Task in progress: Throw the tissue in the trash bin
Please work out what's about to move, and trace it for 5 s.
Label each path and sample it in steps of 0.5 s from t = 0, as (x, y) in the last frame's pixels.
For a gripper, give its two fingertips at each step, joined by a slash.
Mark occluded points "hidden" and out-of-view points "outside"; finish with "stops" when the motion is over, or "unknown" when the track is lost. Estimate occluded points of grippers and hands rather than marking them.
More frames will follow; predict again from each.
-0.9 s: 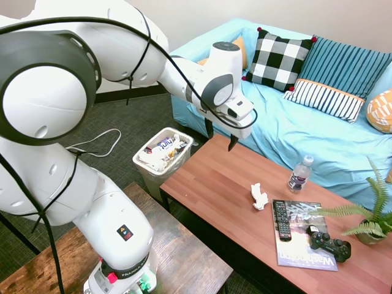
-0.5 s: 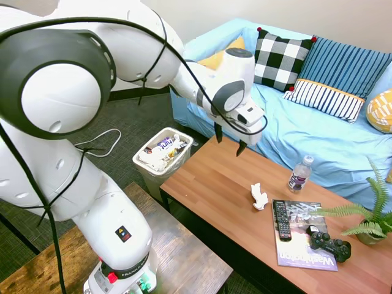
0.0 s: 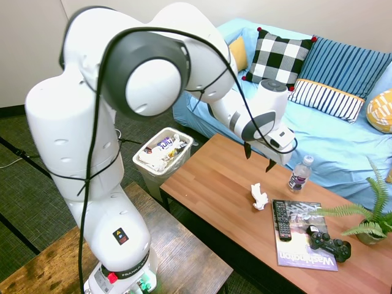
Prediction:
crumpled white tissue: (259, 197) (259, 197) (259, 197) (260, 197) (260, 197) (258, 197) (256, 198) (253, 187) (246, 161) (213, 136) (184, 128)
robot gripper: (248, 159)/(266, 172) (251, 170)/(268, 183) (252, 177)/(267, 190) (251, 183)/(267, 196) (252, 187)/(266, 200) (254, 189)/(263, 197) (256, 190)/(261, 195) (254, 179)/(257, 181) (249, 152)/(251, 154) (214, 127)/(217, 129) (183, 121)/(186, 123)

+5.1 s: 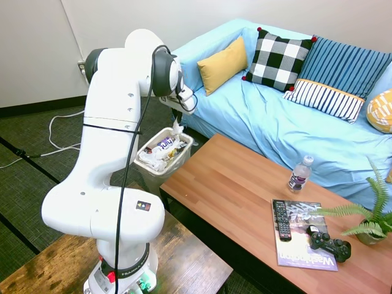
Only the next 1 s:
crumpled white tissue: (177, 128) (171, 133) (175, 145)
robot gripper: (176, 121)/(178, 123) (170, 124)/(172, 126) (169, 126)/(175, 129)

